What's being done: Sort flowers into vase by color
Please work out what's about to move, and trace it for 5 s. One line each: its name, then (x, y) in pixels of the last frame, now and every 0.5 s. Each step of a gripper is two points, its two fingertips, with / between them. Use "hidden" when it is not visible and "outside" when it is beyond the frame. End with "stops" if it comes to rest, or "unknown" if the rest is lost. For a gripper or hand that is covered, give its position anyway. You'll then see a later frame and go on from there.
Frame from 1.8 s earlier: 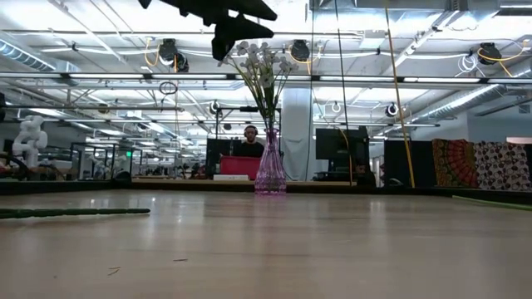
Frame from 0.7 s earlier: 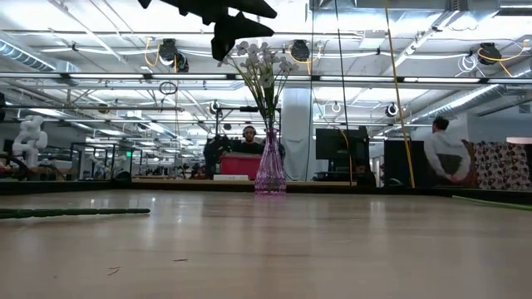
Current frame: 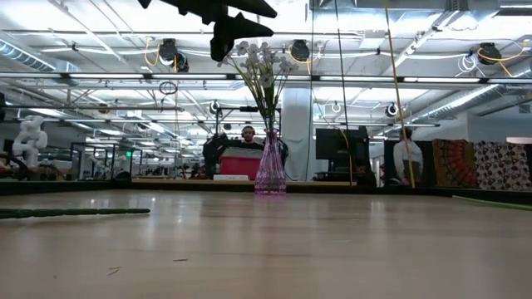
robot's left gripper: (271, 32)/(274, 15) (271, 33)/(275, 16) (272, 29)/(275, 10) (272, 23)/(275, 4) (272, 23)/(274, 4) (272, 23)/(274, 4) (272, 23)/(274, 4) (272, 23)/(274, 4) (271, 28)/(272, 11) (257, 58)/(257, 47) (244, 78)/(243, 67)
robot's right gripper: outside outside outside outside outside outside outside outside (473, 11)/(473, 11) (449, 69)/(449, 69) (442, 110)/(442, 110)

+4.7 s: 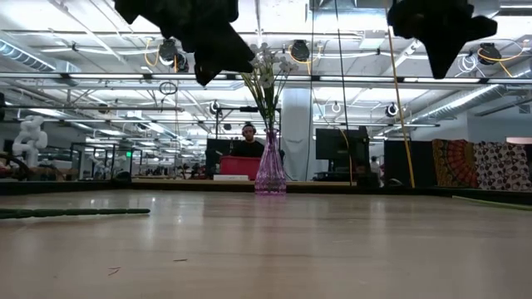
white tulip: (497, 203) (497, 203) (497, 203) (497, 203) (492, 193) (464, 159) (409, 99) (354, 39) (330, 11) (326, 5) (330, 7)
robot's left gripper: (251, 68)/(251, 57) (236, 89)/(235, 79) (235, 88)/(233, 77) (245, 81)/(244, 70) (249, 80)/(249, 70) (252, 85)/(253, 79) (264, 47)/(262, 49) outside outside outside outside
robot's right gripper: (439, 80)/(439, 80) (475, 142)/(476, 142) (512, 178)/(525, 178) outside outside (407, 155)/(407, 155) (347, 88)/(348, 88) (324, 38)/(324, 39) outside outside outside

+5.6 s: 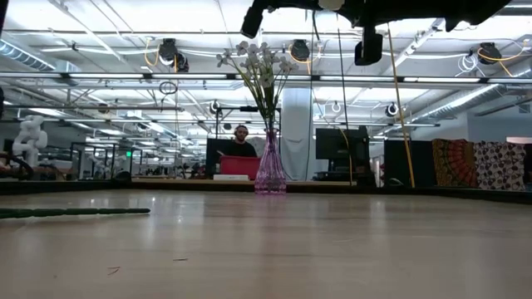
white tulip: (327, 5) (321, 13) (298, 26) (258, 37) (222, 35) (229, 35) (256, 37) (261, 35) (263, 44) (274, 69) (283, 91)
robot's left gripper: outside/(322, 6) outside/(324, 0) (319, 2)/(318, 3) (266, 37)/(265, 37) (227, 41)/(228, 41) (234, 33)/(235, 32) (259, 34)/(259, 33) (266, 31)/(266, 31) (261, 41)/(261, 41) (278, 61)/(279, 61) (285, 87)/(286, 87)
robot's right gripper: outside (313, 0)/(313, 1) (317, 7)/(317, 16) (371, 62)/(375, 72) (447, 135)/(454, 139) (432, 145)/(432, 145) (419, 144)/(419, 144) (417, 144)/(417, 144) stops

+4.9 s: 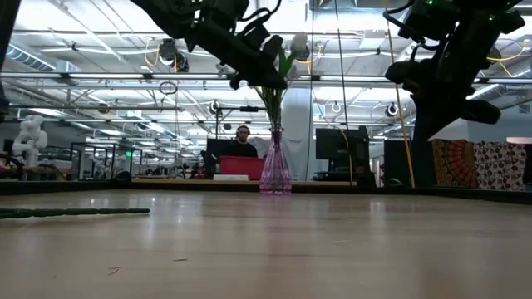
white tulip: (283, 90) (283, 94) (286, 91) (273, 90) stops
cream blossom bunch with thick green stem: (66, 213) (66, 213) (66, 213) (66, 213) (66, 213) (66, 213) (66, 213) (74, 196) (84, 176) (94, 155) (202, 84)
robot's left gripper: (285, 85)/(285, 85) (281, 93)/(286, 90) (268, 78)/(274, 73) (244, 66)/(250, 61) (200, 81)/(210, 75) (126, 78)/(138, 71) outside outside outside (6, 165)/(6, 165) (295, 36)/(295, 36)
robot's right gripper: (414, 144)/(414, 144) (413, 144)/(413, 144) (412, 143)/(412, 143) (406, 140)/(406, 140) (407, 141)/(407, 141) (403, 139)/(403, 139) (403, 139)/(403, 139) (403, 139)/(403, 139) (403, 139)/(403, 139) (411, 139)/(411, 139) (388, 92)/(388, 92)

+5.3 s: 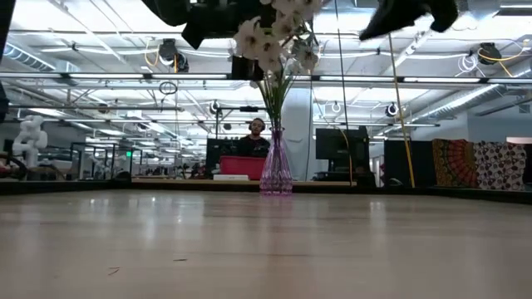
cream blossom bunch with thick green stem: (281, 33) (277, 30) (283, 30) (290, 30) (301, 34) (331, 50) (338, 29) (319, 37) (303, 43) (293, 46) (293, 50)
robot's left gripper: (296, 10)/(296, 10) (294, 7)/(294, 7) (298, 0)/(298, 0) (305, 1)/outside (305, 7)/outside (232, 40)/(234, 25) (171, 56)/(171, 46) (179, 86)/(180, 77) (182, 79)/(182, 70) stops
robot's right gripper: (361, 42)/(360, 42) (329, 28)/(324, 22) (319, 25)/(312, 15) (311, 28)/(308, 24) (333, 57)/(333, 56) (362, 73)/(362, 73) (336, 28)/(336, 28) (324, 45)/(324, 45) (289, 56)/(289, 56) (294, 50)/(294, 50) (291, 63)/(291, 63)

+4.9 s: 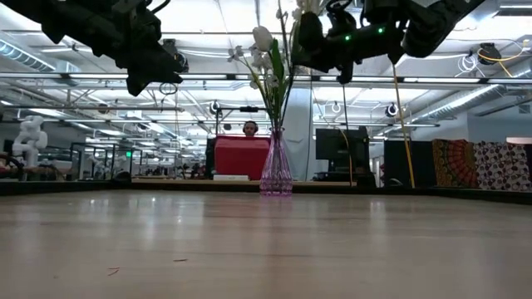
white tulip: (272, 90) (273, 90) (265, 91) (258, 93) stops
cream blossom bunch with thick green stem: (295, 46) (285, 65) (283, 78) (281, 90) stops
robot's left gripper: (182, 80)/(182, 70) (181, 79)/(182, 70) (181, 79)/(182, 69) (179, 83)/(180, 73) (181, 82)/(182, 73) (196, 65)/(195, 57) (199, 81)/(196, 75) (162, 74)/(156, 65) (138, 57)/(129, 47) (136, 77)/(128, 69) (136, 77)/(128, 70)
robot's right gripper: (295, 59)/(295, 59) (287, 77)/(287, 77) (278, 106)/(278, 106) (274, 120)/(277, 121) (304, 95)/(311, 99) (343, 112)/(347, 113) (344, 118)/(345, 118) (344, 118)/(344, 118) (344, 118)/(344, 118) (344, 120)/(344, 120) (345, 143)/(345, 143)

